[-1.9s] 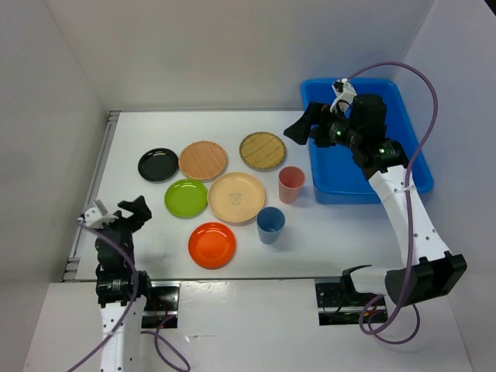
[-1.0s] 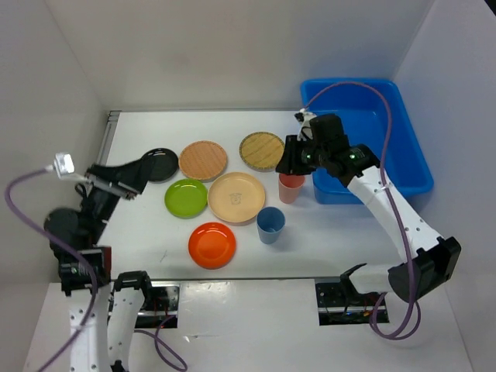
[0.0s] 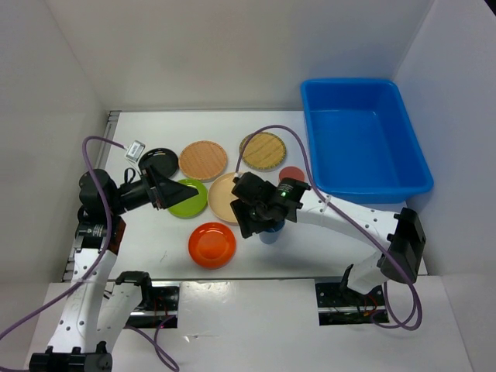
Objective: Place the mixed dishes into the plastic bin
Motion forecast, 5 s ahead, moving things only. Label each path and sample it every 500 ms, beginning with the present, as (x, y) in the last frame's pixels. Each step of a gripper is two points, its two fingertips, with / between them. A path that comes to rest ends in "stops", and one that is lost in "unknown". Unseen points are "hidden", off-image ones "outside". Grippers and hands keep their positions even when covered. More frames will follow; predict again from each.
blue cup: (270, 225) (270, 225) (270, 225) (267, 215) (290, 168) (346, 127) hidden (391, 175) (391, 175) hidden (391, 175)
robot's right gripper: (244, 234)/(258, 228) (248, 225)/(263, 219) (254, 226)/(263, 222) (260, 216)/(260, 216) (289, 102)/(289, 102) (342, 124)/(342, 124) (378, 165)/(378, 165) (384, 168)/(384, 168) (381, 164)/(392, 171) (380, 133)/(403, 146) (282, 156)/(282, 156)

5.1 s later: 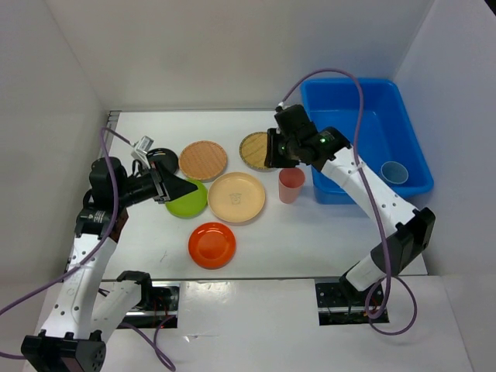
pink cup: (291, 184) (291, 184) (291, 184) (291, 184) (306, 156) (349, 130) (360, 173) (357, 175) stops
robot's left gripper: (194, 186)/(197, 186) (190, 187)/(199, 186) (190, 188)/(199, 188) (190, 189)/(200, 189) (190, 189)/(200, 188) (191, 189)/(200, 188) (190, 189)/(200, 188) (190, 188)/(201, 187) (189, 187)/(201, 186) (184, 189)/(198, 184) (183, 189)/(197, 184)
robot's right gripper: (266, 163)/(274, 163) (263, 170)/(277, 169) (273, 176)/(286, 175) (278, 184)/(280, 184) (278, 145)/(278, 145) (345, 130)/(346, 130) (349, 170)/(350, 170) (345, 173)/(350, 175) (329, 126)/(352, 134) (258, 169)/(263, 169) (248, 194)/(259, 196)

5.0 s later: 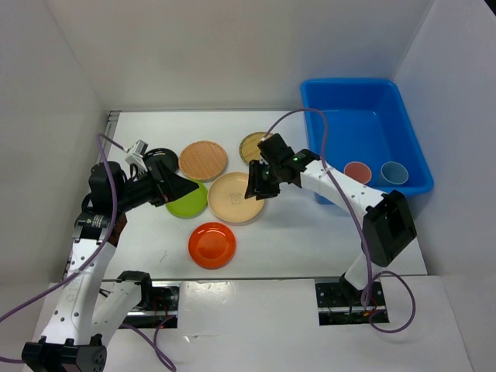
large beige plate: (236, 197) (236, 197) (236, 197) (245, 174) (255, 145) (310, 102) (348, 117) (339, 135) stops
robot's left gripper: (183, 189)/(197, 184) (182, 189)/(196, 184) (181, 188)/(196, 183) (181, 188)/(196, 183) (181, 188)/(195, 183) (181, 188)/(195, 183) (181, 188)/(195, 183) (179, 185)/(195, 180) (177, 184)/(194, 179) (162, 179)/(182, 174) (163, 180)/(183, 175)
robot's right gripper: (246, 196)/(256, 197) (256, 198)/(267, 199) (259, 201)/(268, 202) (261, 200)/(261, 200) (284, 153)/(284, 153) (354, 114)/(354, 114) (368, 135)/(368, 135) (356, 152)/(356, 152) (351, 112)/(365, 127) (253, 90)/(278, 96) (245, 192)/(263, 193)

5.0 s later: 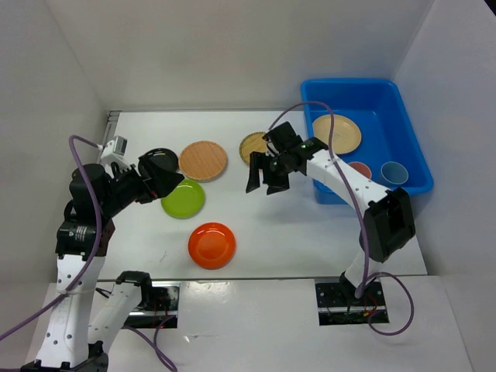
glossy orange plate: (212, 245) (212, 245) (210, 247) (207, 251) (222, 163) (313, 100) (341, 110) (338, 132) stops
robot's left gripper: (163, 180)/(182, 175) (166, 182)/(185, 177) (166, 182)/(185, 177) (167, 182)/(185, 178) (164, 179)/(183, 176) (164, 177)/(182, 176) (167, 179)/(185, 176) (165, 179)/(184, 177) (164, 179)/(183, 176) (150, 173)/(172, 170) (145, 173)/(168, 171)
robot's right gripper: (247, 191)/(266, 193) (230, 213)/(241, 212) (222, 233)/(231, 231) (223, 240)/(223, 240) (231, 185)/(231, 185) (352, 88)/(352, 88) (356, 120)/(356, 120) (349, 142)/(350, 143) (348, 113)/(358, 126) (245, 103)/(261, 111) (210, 175)/(223, 180)

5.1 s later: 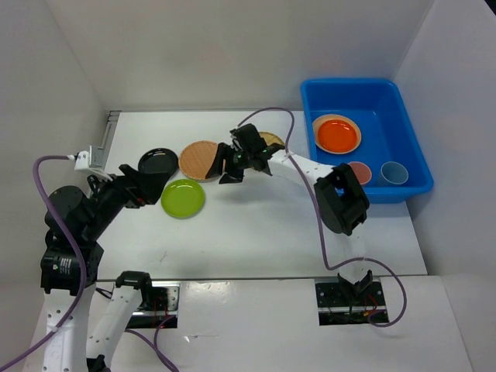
green plate: (183, 198) (183, 198) (182, 199) (199, 167) (258, 80) (337, 101) (340, 126) (334, 135) stops
robot's left gripper: (146, 174)/(168, 171) (146, 176)/(168, 174) (146, 177)/(169, 175) (142, 176)/(165, 173) (144, 171)/(168, 170) (147, 172)/(170, 171) (148, 171)/(171, 170) (155, 169)/(176, 163) (157, 178)/(165, 161) (160, 189)/(162, 175) (159, 193)/(161, 178)
robot's right gripper: (207, 177)/(219, 182) (199, 197)/(210, 200) (197, 199)/(202, 200) (200, 198)/(200, 198) (294, 77)/(294, 77) (351, 118)/(351, 118) (350, 141)/(350, 141) (345, 137)/(350, 148) (342, 105)/(353, 121) (301, 81)/(316, 96) (288, 84)/(304, 98)

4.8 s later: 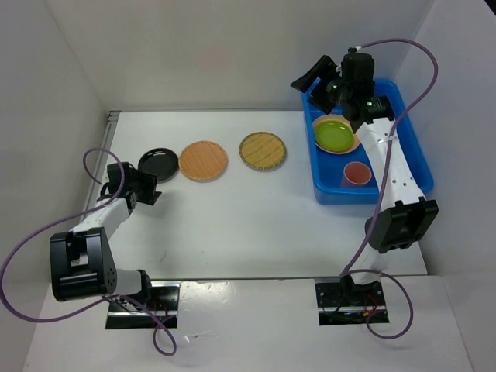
black plate: (158, 164) (158, 164) (158, 164) (154, 164) (152, 144) (181, 148) (198, 156) (205, 158) (240, 135) (331, 91) (342, 116)
robot's left gripper: (159, 191)/(162, 177) (159, 190)/(161, 177) (157, 181)/(157, 172) (154, 179)/(154, 179) (144, 162)/(144, 162) (174, 162)/(174, 162) (185, 172)/(185, 172) (188, 173)/(188, 173) (185, 175)/(192, 162) (186, 174)/(192, 161) (180, 177)/(186, 163)
robot's right gripper: (293, 84)/(308, 98) (292, 85)/(307, 98) (292, 88)/(308, 101) (293, 92)/(308, 104) (254, 126)/(271, 133) (222, 152)/(239, 153) (205, 154)/(222, 154) (204, 160)/(205, 160) (232, 135)/(233, 135) (342, 91)/(343, 92) (344, 119)/(345, 120)

